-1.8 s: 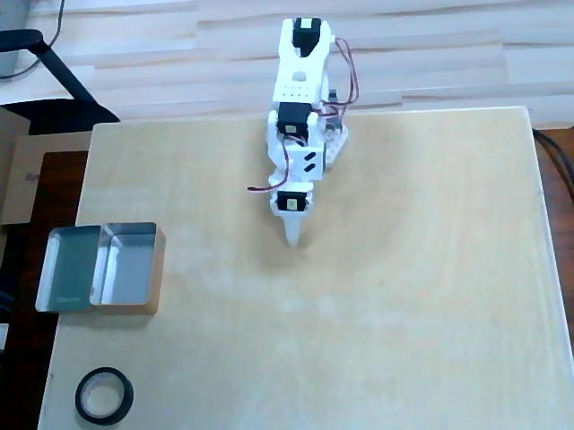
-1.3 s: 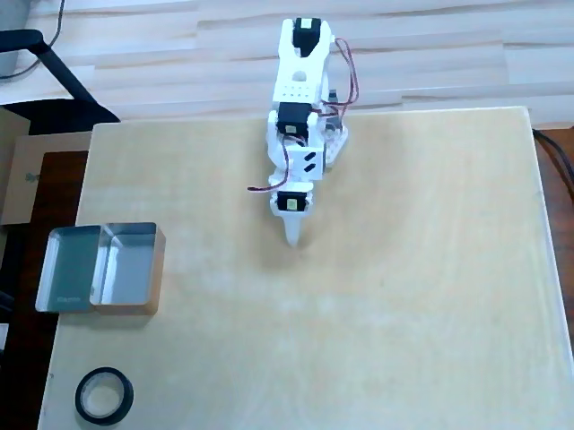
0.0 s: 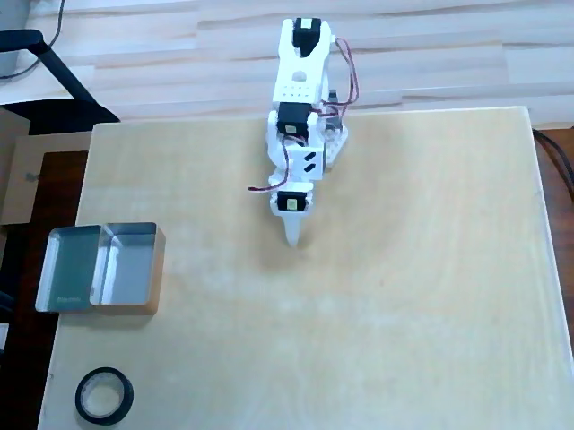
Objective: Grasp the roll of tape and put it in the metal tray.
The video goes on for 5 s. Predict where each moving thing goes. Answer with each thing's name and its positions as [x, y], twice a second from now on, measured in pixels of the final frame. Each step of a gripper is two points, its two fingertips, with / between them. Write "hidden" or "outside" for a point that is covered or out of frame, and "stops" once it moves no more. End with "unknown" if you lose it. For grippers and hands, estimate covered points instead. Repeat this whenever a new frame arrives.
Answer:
gripper: [294, 243]/[294, 243] [294, 243]/[294, 243] [294, 243]/[294, 243] [294, 243]/[294, 243] [292, 246]/[292, 246] [279, 201]/[279, 201] [227, 226]/[227, 226] [175, 296]/[175, 296] [137, 329]/[137, 329] [146, 361]/[144, 363] [137, 374]/[131, 377]

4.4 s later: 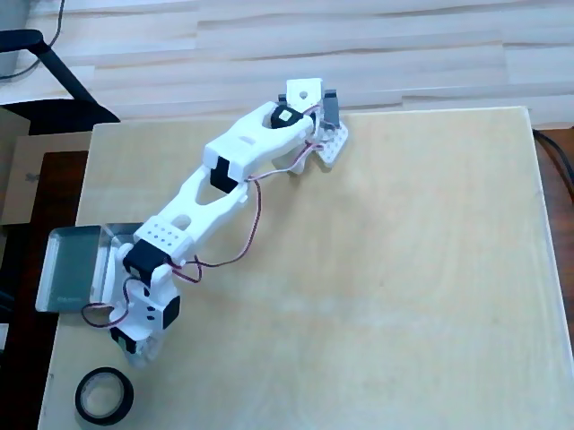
gripper: [146, 358]/[146, 359] [138, 371]/[135, 373] [143, 376]/[136, 381] [136, 383]/[126, 390] [102, 352]/[90, 356] [122, 375]/[110, 381] [133, 367]/[117, 375] [135, 365]/[120, 373] [135, 364]/[120, 373] [132, 368]/[117, 377] [137, 364]/[128, 369]

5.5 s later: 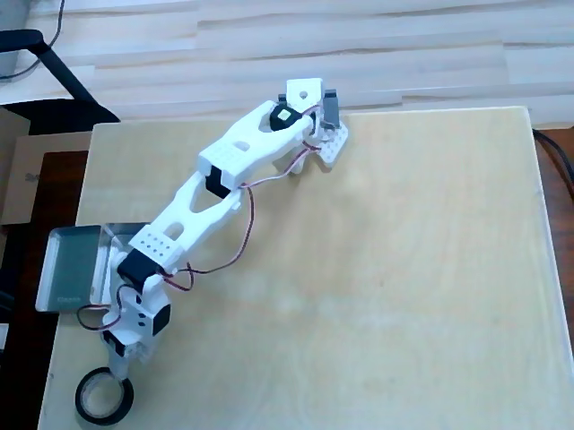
gripper: [138, 363]/[124, 371] [135, 350]/[135, 350] [218, 327]/[218, 327] [323, 54]/[323, 54] [325, 159]/[325, 159] [325, 237]/[325, 237] [324, 235]/[324, 235] [324, 235]/[324, 235] [324, 235]/[324, 235] [318, 236]/[318, 236] [318, 236]/[318, 236]

